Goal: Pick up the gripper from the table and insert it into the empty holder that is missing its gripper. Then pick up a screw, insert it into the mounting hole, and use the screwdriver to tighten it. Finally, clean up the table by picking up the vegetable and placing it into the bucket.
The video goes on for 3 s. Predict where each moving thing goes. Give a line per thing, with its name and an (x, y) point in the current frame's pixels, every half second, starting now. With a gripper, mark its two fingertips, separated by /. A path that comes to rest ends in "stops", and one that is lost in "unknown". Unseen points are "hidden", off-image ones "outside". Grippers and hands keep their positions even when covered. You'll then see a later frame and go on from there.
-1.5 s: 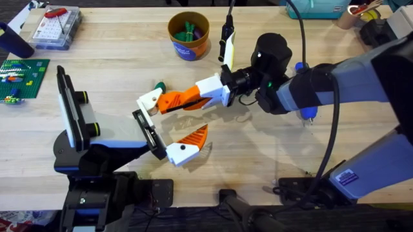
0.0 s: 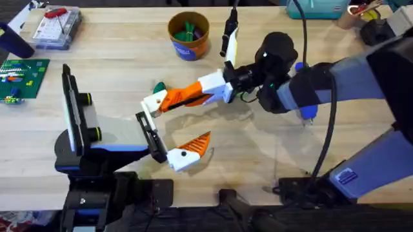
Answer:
orange gripper finger piece: (172, 101) (172, 101) (172, 102) (174, 104) (176, 107) stops
left gripper: (190, 98)/(210, 131) (190, 98)/(210, 132) (191, 99)/(211, 133) (193, 102)/(212, 136) (196, 105)/(213, 140) stops
right gripper: (165, 104)/(168, 110) (164, 104)/(168, 110) (163, 103)/(168, 110) (164, 98)/(174, 108) (165, 92)/(180, 105) (169, 83)/(185, 98) (179, 64)/(190, 80)

